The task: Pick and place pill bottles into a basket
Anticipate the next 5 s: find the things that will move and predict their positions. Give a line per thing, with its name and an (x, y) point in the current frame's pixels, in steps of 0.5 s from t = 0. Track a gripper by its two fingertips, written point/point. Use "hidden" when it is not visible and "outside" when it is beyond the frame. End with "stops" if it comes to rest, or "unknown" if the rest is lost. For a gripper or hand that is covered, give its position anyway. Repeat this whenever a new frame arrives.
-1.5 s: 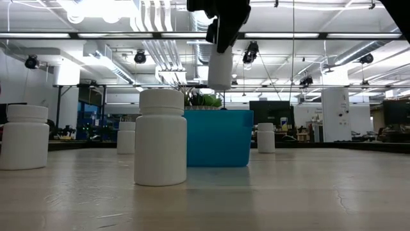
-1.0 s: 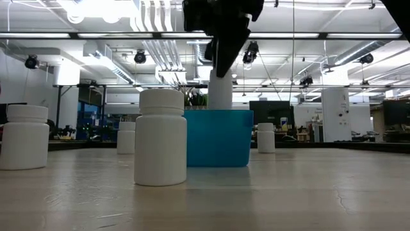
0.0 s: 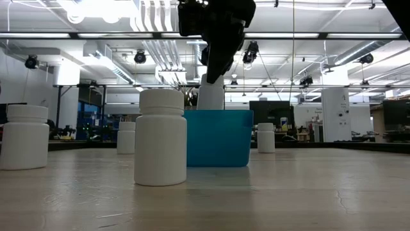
robot's right gripper: (209, 83)/(208, 89) (213, 90)/(211, 95) (219, 105)/(217, 109) (226, 121)/(223, 124) (224, 121)/(221, 124) (218, 94)/(215, 100) (212, 67)/(210, 74) (224, 67)/(223, 73) (245, 65)/(242, 70) (257, 90)/(254, 94) (260, 105)/(255, 108)

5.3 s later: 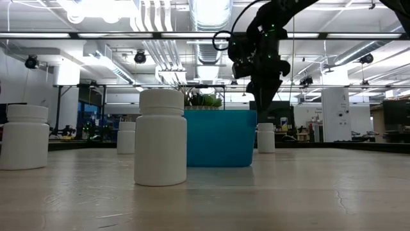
white pill bottle: (266, 138) (266, 138) (266, 138) (266, 138) (265, 138) (263, 132) (253, 105) (242, 66) (232, 31) (234, 29) (225, 42)
robot's right gripper: (261, 111)/(258, 114) (266, 122)/(262, 124) (262, 124)/(259, 127) (267, 131)/(263, 133) (263, 130)/(261, 132) (262, 127)/(261, 130) (253, 97)/(251, 100) (241, 56)/(239, 61) (234, 17)/(231, 25) (240, 14)/(235, 23) (233, 23)/(227, 32)

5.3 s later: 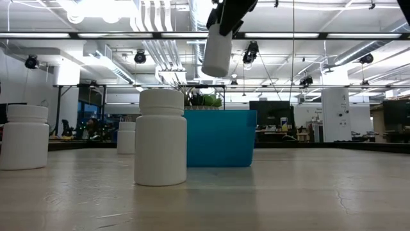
white pill bottle: (218, 50) (212, 66) (215, 95) (223, 120) hidden hidden hidden hidden hidden hidden hidden
robot's right gripper: (222, 35)/(217, 45) (219, 53)/(214, 62) (222, 83)/(218, 89) (226, 104)/(222, 109) (236, 122)/(232, 126) (238, 118)/(232, 124) (225, 72)/(220, 84) (217, 46)/(218, 53) (211, 55)/(218, 57) (219, 49)/(228, 52) (230, 36)/(240, 40)

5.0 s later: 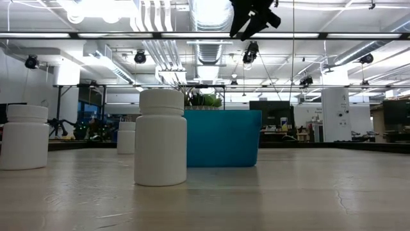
robot's left gripper: outside outside outside outside outside outside outside (192, 20)/outside (189, 37)/(156, 12) (175, 62)/(139, 41) (191, 69)/(158, 51)
robot's right gripper: (230, 36)/(240, 40) (237, 35)/(246, 38) (246, 28)/(254, 31) (249, 33)/(257, 36) (249, 32)/(257, 36) (244, 26)/(252, 33) (244, 20)/(251, 28) (247, 23)/(254, 30) stops

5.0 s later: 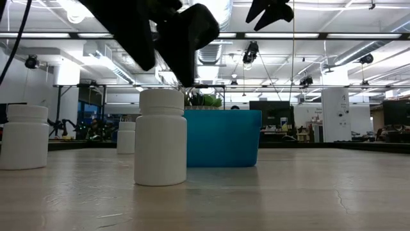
white pill bottle: (161, 138) (161, 138) (161, 137) (160, 106) (165, 70) (180, 93) (196, 116) (195, 127) hidden hidden hidden
robot's left gripper: (191, 69)/(158, 51) (192, 98)/(160, 87) (190, 111)/(166, 106) (173, 83)/(157, 76) (186, 37)/(179, 28) (200, 66)/(197, 62) (206, 94)/(204, 91) (210, 103)/(210, 100) (201, 118)/(200, 115) (209, 107)/(209, 101) (209, 72)/(209, 61)

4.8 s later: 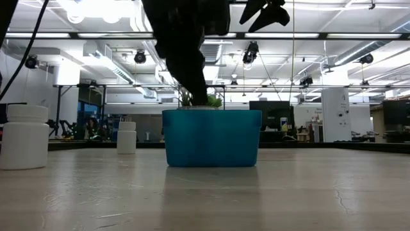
white pill bottle: (25, 137) (25, 137) (25, 137) (25, 137) (25, 137) (25, 137) (24, 137) (22, 137) (26, 128) (45, 105) (69, 92)
robot's left gripper: (208, 92)/(208, 83) (183, 49)/(182, 34) (129, 12)/outside (68, 31)/(44, 11) (53, 63)/(26, 50) (47, 84)/(18, 72) (46, 100)/(18, 90) (39, 121)/(9, 116) (35, 117)/(11, 112) (52, 92)/(35, 84) (88, 72)/(77, 64)
robot's right gripper: (240, 24)/(247, 32) (240, 24)/(247, 32) (239, 23)/(247, 32) (229, 14)/(236, 24) (222, 22)/(229, 30) (220, 21)/(227, 30) (220, 21)/(227, 30) (220, 21)/(227, 30) (220, 20)/(227, 29) (220, 20)/(227, 29) (229, 11)/(237, 20)

